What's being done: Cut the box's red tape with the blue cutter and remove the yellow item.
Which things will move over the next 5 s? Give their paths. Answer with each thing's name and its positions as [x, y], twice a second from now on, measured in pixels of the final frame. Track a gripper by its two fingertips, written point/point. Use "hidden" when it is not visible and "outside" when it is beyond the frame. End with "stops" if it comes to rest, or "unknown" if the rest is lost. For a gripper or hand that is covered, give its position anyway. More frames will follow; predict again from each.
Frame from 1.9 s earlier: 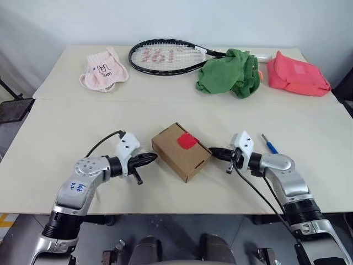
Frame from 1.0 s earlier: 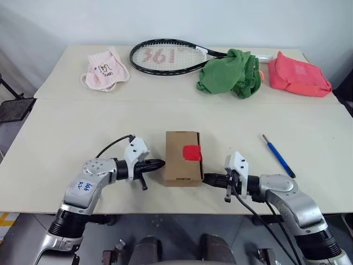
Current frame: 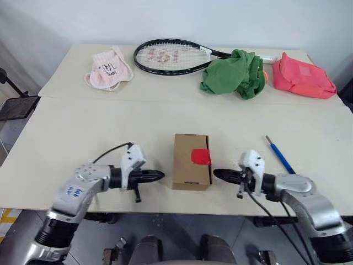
cardboard box with red tape: [192, 162] [192, 162] [192, 162] [192, 162] [194, 163] [197, 163] [196, 163] [194, 163] [194, 162] [195, 162] [198, 157]
left gripper: [164, 176]/[163, 174] [175, 151]/[174, 150] [184, 150]/[183, 148] [187, 153]/[186, 152] [189, 155]/[188, 153] [190, 155]/[189, 153] [189, 155]/[188, 154] [187, 156]/[186, 154] [187, 155]/[186, 154] [187, 155]/[186, 153] [187, 152]/[186, 151]
right gripper: [213, 172]/[214, 173] [213, 162]/[214, 164] [210, 157]/[211, 159] [208, 157]/[209, 158] [214, 159]/[215, 161] [224, 162]/[225, 163] [223, 156]/[224, 157] [212, 155]/[213, 156] [210, 158]/[211, 160] [208, 162]/[209, 163] [210, 158]/[212, 159]

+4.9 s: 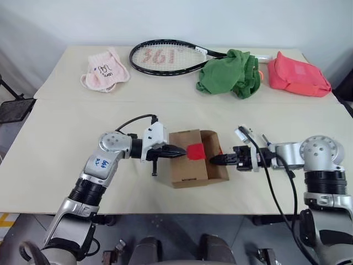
cardboard box with red tape: [197, 158] [202, 152] [207, 145] [211, 139] [210, 139] [210, 140] [209, 140] [205, 149] [205, 150] [206, 147] [212, 142]
left gripper: [186, 153]/[185, 151] [187, 150]/[186, 149] [188, 147]/[187, 146] [188, 146]/[187, 145] [187, 149]/[186, 147] [187, 152]/[186, 150] [187, 153]/[186, 151] [190, 127]/[189, 125] [196, 136]/[195, 134] [194, 149]/[192, 147] [186, 145]/[185, 144]
right gripper: [209, 160]/[211, 161] [214, 151]/[215, 152] [219, 142]/[220, 143] [221, 133]/[222, 135] [219, 133]/[221, 135] [217, 133]/[219, 135] [215, 134]/[217, 135] [220, 140]/[221, 141] [221, 140]/[223, 141] [223, 138]/[224, 140] [238, 135]/[240, 136]

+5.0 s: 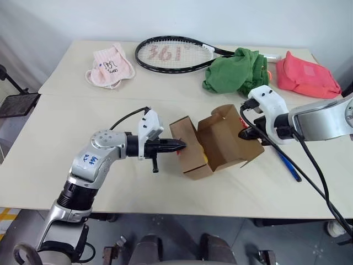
cardboard box with red tape: [212, 142] [214, 145] [212, 146] [213, 141] [214, 140] [215, 140] [215, 139] [217, 139] [219, 139] [221, 137] [223, 137]
yellow plush toy: [196, 155] [197, 156] [196, 156] [195, 156] [194, 155] [194, 155] [194, 155] [195, 156] [207, 148] [199, 138] [145, 141]
left gripper: [186, 145]/[185, 144] [180, 154]/[179, 152] [179, 154]/[178, 152] [177, 156]/[176, 154] [165, 157]/[164, 146] [153, 158]/[153, 138] [171, 158]/[170, 134] [193, 159]/[191, 142] [203, 146]/[202, 139] [193, 134]/[191, 130] [140, 142]/[135, 137]
right gripper: [238, 135]/[240, 136] [244, 136]/[245, 137] [239, 141]/[241, 143] [227, 136]/[229, 138] [238, 140]/[237, 155] [249, 143]/[244, 172] [256, 150]/[248, 187] [257, 149]/[247, 186] [259, 152]/[247, 186] [255, 152]/[244, 185] [233, 155]/[228, 192]

